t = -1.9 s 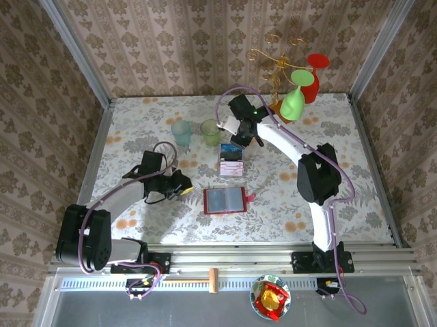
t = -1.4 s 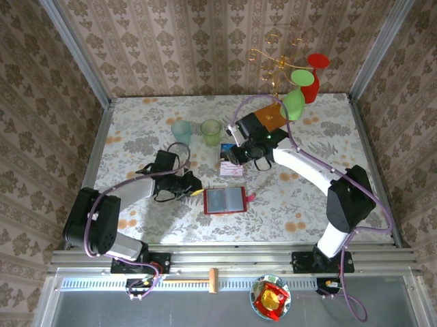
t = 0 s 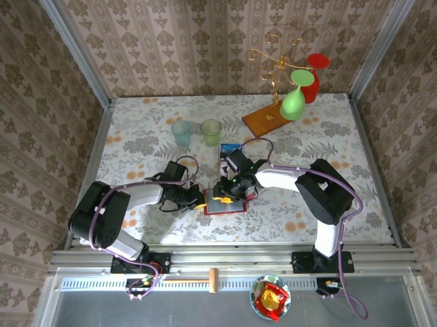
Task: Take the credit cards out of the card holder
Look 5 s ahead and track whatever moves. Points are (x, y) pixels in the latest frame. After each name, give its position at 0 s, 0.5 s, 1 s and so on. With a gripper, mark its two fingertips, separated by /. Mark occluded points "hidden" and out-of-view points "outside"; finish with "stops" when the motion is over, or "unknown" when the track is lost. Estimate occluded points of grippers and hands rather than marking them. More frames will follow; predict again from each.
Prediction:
robot's left gripper: (205, 204)/(206, 204) (205, 204)/(206, 204) (205, 204)/(205, 204) (206, 196)/(208, 195) (208, 199)/(213, 196) (209, 202)/(214, 198) (208, 201)/(214, 198) (211, 198)/(215, 195) (221, 186)/(227, 182) (231, 190)/(237, 186) (230, 191)/(237, 187)
robot's right gripper: (214, 198)/(221, 200) (216, 199)/(223, 201) (217, 200)/(223, 201) (218, 199)/(223, 201) (219, 199)/(223, 201) (220, 199)/(223, 201) (220, 199)/(223, 201) (220, 197)/(225, 199) (235, 185)/(240, 188) (243, 185)/(248, 188) (242, 185)/(246, 188)

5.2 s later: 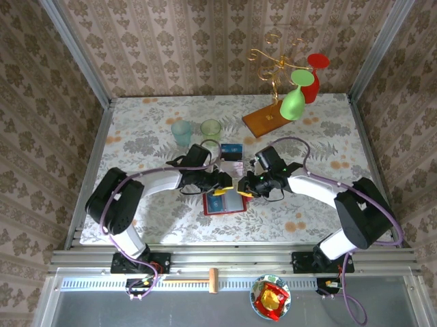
robot's left gripper: (226, 190)/(233, 187) (215, 193)/(221, 190) (211, 198)/(216, 195) (207, 201)/(212, 198) (206, 201)/(211, 198) (206, 201)/(211, 199) (205, 203)/(210, 200) (205, 203)/(210, 200) (205, 203)/(210, 201) (204, 202)/(210, 199) (209, 200)/(213, 198)
robot's right gripper: (238, 191)/(241, 192) (223, 196)/(225, 197) (225, 198)/(228, 199) (219, 194)/(223, 196) (218, 197)/(223, 199) (218, 198)/(223, 200) (217, 196)/(223, 198) (215, 197)/(220, 199) (219, 198)/(224, 200) (218, 196)/(223, 198) (220, 195)/(225, 197)

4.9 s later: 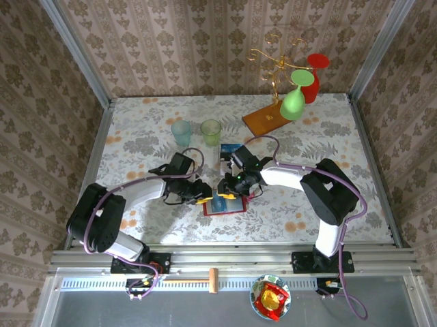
blue credit card: (218, 201) (218, 201) (218, 201) (219, 201) (223, 201) (229, 201) (234, 192) (239, 183) (238, 167) (233, 148) (232, 145)
robot's left gripper: (208, 199)/(212, 197) (211, 202)/(212, 201) (211, 204)/(211, 204) (211, 204)/(211, 203) (211, 204)/(211, 204) (209, 205)/(209, 204) (207, 200)/(208, 199) (204, 198)/(205, 197) (201, 195)/(203, 194) (199, 195)/(201, 194) (196, 195)/(198, 194)
robot's right gripper: (219, 194)/(224, 196) (220, 196)/(226, 198) (221, 198)/(226, 200) (221, 199)/(224, 200) (226, 199)/(228, 200) (232, 198)/(232, 198) (233, 189)/(233, 188) (241, 180)/(241, 180) (239, 164)/(239, 163) (233, 144)/(233, 144) (234, 142)/(234, 141)

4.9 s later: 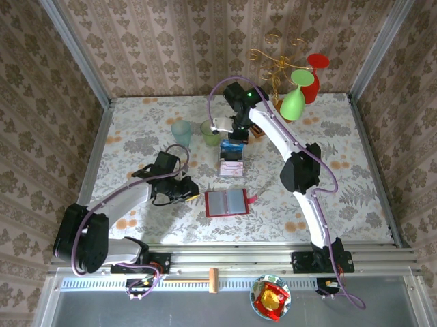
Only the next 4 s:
robot's left gripper: (196, 195)/(199, 194) (194, 196)/(197, 195) (194, 196)/(197, 194) (173, 191)/(185, 184) (146, 184)/(167, 174) (121, 178)/(145, 171) (124, 162)/(148, 158) (133, 154)/(156, 154) (134, 153)/(157, 154)
robot's right gripper: (234, 142)/(234, 142) (234, 145)/(234, 144) (235, 142)/(236, 137) (241, 147)/(250, 131) (260, 165)/(280, 150) (294, 155)/(318, 155) (296, 151)/(320, 153) stops

